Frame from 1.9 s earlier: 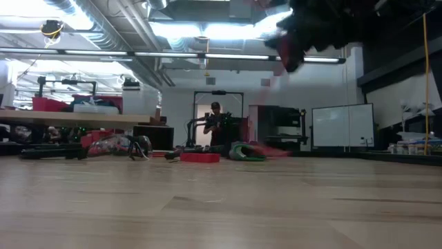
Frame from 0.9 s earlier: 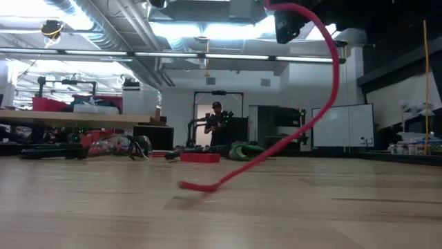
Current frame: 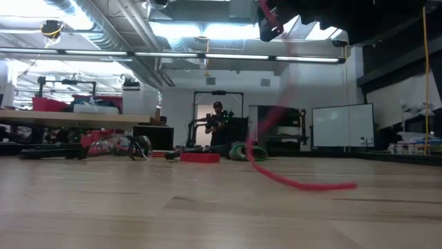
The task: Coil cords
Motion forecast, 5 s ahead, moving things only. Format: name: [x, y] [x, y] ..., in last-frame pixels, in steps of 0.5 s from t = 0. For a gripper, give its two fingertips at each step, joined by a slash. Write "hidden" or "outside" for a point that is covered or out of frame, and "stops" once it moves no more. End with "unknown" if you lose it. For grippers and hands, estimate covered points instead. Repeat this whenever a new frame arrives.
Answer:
red cord: [282, 107] [287, 110] [379, 92] [362, 89] [344, 68] [326, 47] [319, 40] [322, 39] [314, 30] [303, 39] [303, 43]
robot's left gripper: outside outside outside outside outside [236, 54]/[243, 49] [257, 80]/[263, 74] [262, 83]/[268, 77] [262, 82]/[268, 76] [265, 81]/[266, 80] [255, 80]/[255, 80]

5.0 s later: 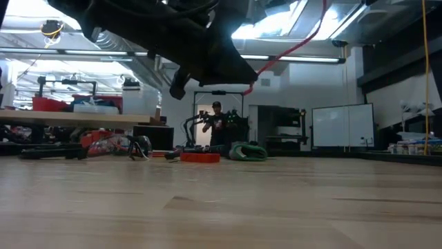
red cord: [303, 43] [280, 60] [257, 78] [248, 69] [245, 59] [248, 54] [250, 50] [253, 58] [242, 59] [240, 58] [237, 53]
black spool: hidden hidden [294, 39] [285, 68] [273, 85] [259, 70] [245, 56] [245, 62] [245, 54] [245, 49] [245, 34]
robot's left gripper: [255, 80]/[255, 80] [221, 64]/[221, 64] [212, 42]/[212, 42] [214, 22]/[214, 22] [222, 5]/[222, 5] outside outside outside [220, 4]/[220, 4] [203, 2]/[203, 2] [195, 15]/[195, 15]
robot's right gripper: outside outside [305, 38]/[305, 38] [298, 73]/[298, 73] [281, 89]/[281, 89] [262, 66]/[262, 66] [251, 51]/[251, 52] [256, 67]/[256, 67] [256, 58]/[256, 59] [256, 59]/[256, 59] [254, 39]/[254, 39]

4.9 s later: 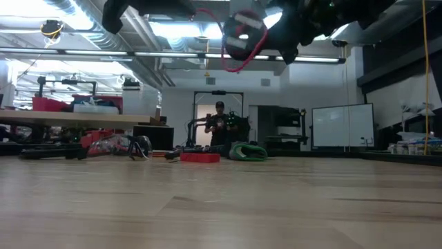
red cord: [235, 53] [242, 50] [244, 49] [246, 49] [249, 48] [249, 44] [244, 62] [220, 136] [236, 123] [228, 111] [221, 102]
black spool: [244, 36] [249, 26] [248, 32] [248, 38] [250, 44] [252, 49] [253, 59] [251, 70] [257, 35] [257, 9] [254, 1]
robot's left gripper: [195, 13]/[195, 13] [195, 17]/[195, 17] [199, 0]/[199, 0] outside outside outside outside outside outside [213, 39]/[225, 27] [220, 68]/[232, 59]
robot's right gripper: [255, 47]/[255, 47] [258, 38]/[258, 38] [260, 52]/[260, 53] [258, 50]/[258, 50] [261, 56]/[261, 56] [262, 61]/[262, 61] [264, 62]/[264, 62] [262, 85]/[262, 85] [265, 56]/[265, 56] [266, 6]/[266, 6] outside

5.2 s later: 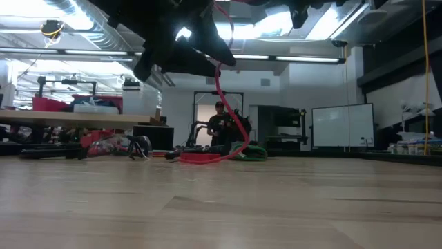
red cord: [223, 99] [241, 99] [260, 95] [281, 83] [283, 77] [286, 73] [289, 70] [284, 79] [277, 91] [269, 102] [264, 100]
black spool: [253, 0] [261, 18] [263, 37] [240, 52] [229, 47] [228, 44] [228, 42] [236, 31] [247, 19] [257, 6] [287, 25]
robot's left gripper: [221, 74]/[234, 65] [226, 68]/[226, 67] [239, 40]/[239, 40] [254, 37]/[254, 37] [254, 38]/[254, 38] [257, 33]/[257, 33] [256, 35]/[256, 35] [257, 35]/[257, 35] [245, 50]/[245, 50] [233, 58]/[233, 58] [231, 59]/[231, 59]
robot's right gripper: outside [271, 11]/[271, 11] [276, 49]/[276, 50] [252, 61]/[252, 61] [238, 51]/[238, 51] [238, 51]/[238, 52] [241, 51]/[241, 51] [236, 38]/[236, 38] [240, 18]/[240, 19] [267, 16]/[267, 17] [296, 33]/[296, 34]

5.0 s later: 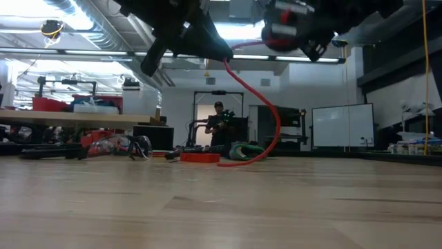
red cord: [264, 100] [274, 98] [274, 95] [276, 93] [274, 92] [267, 89] [235, 71] [244, 72] [262, 53] [267, 51] [276, 44]
black spool: [287, 25] [277, 73] [255, 77] [231, 70] [223, 51] [222, 41] [226, 17] [233, 6] [254, 0] hidden hidden
robot's left gripper: [231, 59]/[231, 59] [240, 44]/[240, 44] [244, 48]/[244, 48] [244, 49]/[244, 49] [245, 48]/[245, 48] [244, 47]/[245, 46] [240, 55]/[247, 47] [242, 50]/[248, 43] [239, 66]/[250, 52] [235, 77]/[248, 63] [236, 75]/[250, 59]
robot's right gripper: [296, 33]/[296, 34] [289, 79]/[288, 80] [265, 88]/[265, 88] [244, 78]/[244, 78] [235, 60]/[235, 60] [232, 52]/[232, 52] [227, 29]/[227, 30] [229, 22]/[229, 23] outside outside outside

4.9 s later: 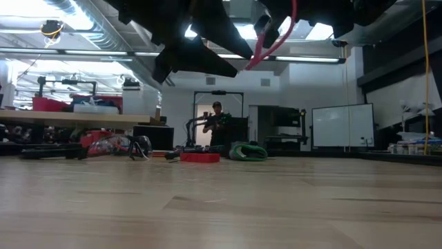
red cord: [277, 44] [273, 43] [270, 43] [262, 39] [256, 43] [275, 44] [269, 61] [256, 47] [246, 35] [245, 48] [245, 47]
black spool: hidden hidden hidden hidden hidden [271, 0] [271, 39] [270, 58] [253, 55] [235, 65] [231, 64]
robot's left gripper: [237, 75]/[250, 59] [236, 75]/[249, 59] [235, 76]/[249, 60] [236, 75]/[248, 61] [241, 69]/[242, 69] [237, 69]/[237, 69] [214, 63]/[214, 63] [206, 62]/[206, 62] [227, 39]/[227, 39] [257, 58]/[257, 58] [259, 52]/[259, 52]
robot's right gripper: outside outside outside outside outside outside [279, 48]/[279, 49] [289, 76]/[289, 76] [266, 65]/[266, 65] [246, 74]/[246, 74] [241, 68]/[241, 68]

